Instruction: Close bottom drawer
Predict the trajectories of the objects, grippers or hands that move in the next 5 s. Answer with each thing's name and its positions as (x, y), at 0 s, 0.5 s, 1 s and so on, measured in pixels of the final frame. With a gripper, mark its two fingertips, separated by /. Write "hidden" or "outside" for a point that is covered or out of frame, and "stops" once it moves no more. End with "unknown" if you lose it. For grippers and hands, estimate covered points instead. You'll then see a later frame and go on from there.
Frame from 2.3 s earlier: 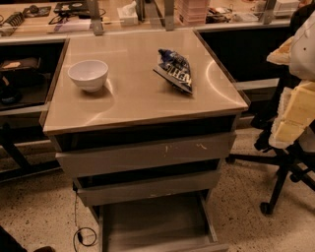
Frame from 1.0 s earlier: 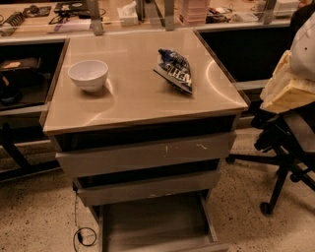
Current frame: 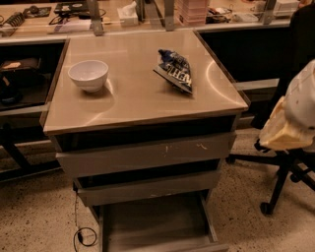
robot gripper with yellow fingers: (260, 135)/(261, 143) (249, 174)/(250, 182) (242, 199)/(244, 206) (228, 219)/(230, 226) (214, 238)/(216, 245) (207, 245)/(209, 250) (204, 250)/(206, 250) (202, 250)/(204, 250) (201, 250)/(203, 250) stops

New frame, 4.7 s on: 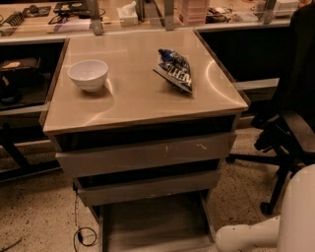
grey wooden drawer: (157, 226) (157, 226) (157, 226) (157, 225) (156, 222) (154, 218) (153, 216) (153, 214) (151, 208) (150, 204) (150, 203)
robot gripper with yellow fingers: (200, 250)/(202, 250) (198, 250)/(200, 250) (197, 250)/(199, 250) (194, 250)/(196, 250) (191, 250)/(193, 250) (188, 241)/(190, 244) (187, 238)/(189, 242) (186, 230)/(188, 234) (187, 221)/(189, 224) (188, 215)/(190, 219) (191, 217)/(193, 221)

